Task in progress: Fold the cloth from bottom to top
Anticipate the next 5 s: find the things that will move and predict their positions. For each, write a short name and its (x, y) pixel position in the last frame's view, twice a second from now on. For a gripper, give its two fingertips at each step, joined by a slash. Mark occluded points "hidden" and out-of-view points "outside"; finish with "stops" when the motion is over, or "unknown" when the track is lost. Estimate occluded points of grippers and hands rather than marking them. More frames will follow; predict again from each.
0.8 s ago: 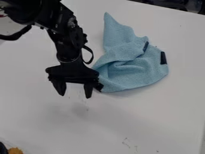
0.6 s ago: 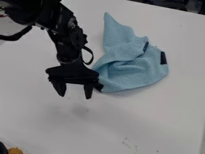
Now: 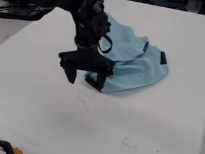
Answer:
light blue cloth: (127, 59) (127, 59) (127, 59) (127, 59) (127, 59) (127, 59) (127, 59) (128, 55) (131, 50) (135, 43) (135, 45)
black robot gripper: (72, 83)/(100, 90) (80, 76)/(100, 89) (91, 71)/(95, 87) (98, 74)/(95, 88) (102, 77)/(98, 91) (103, 80)/(99, 94) (102, 82)/(100, 90) (105, 70)/(105, 73) (116, 43)/(115, 47) (131, 23)/(131, 26) (133, 28)/(133, 30)

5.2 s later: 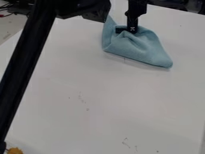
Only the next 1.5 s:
black robot gripper: (133, 31)/(132, 34) (132, 32)/(132, 36) (132, 20)/(135, 28) (135, 23)/(142, 34)

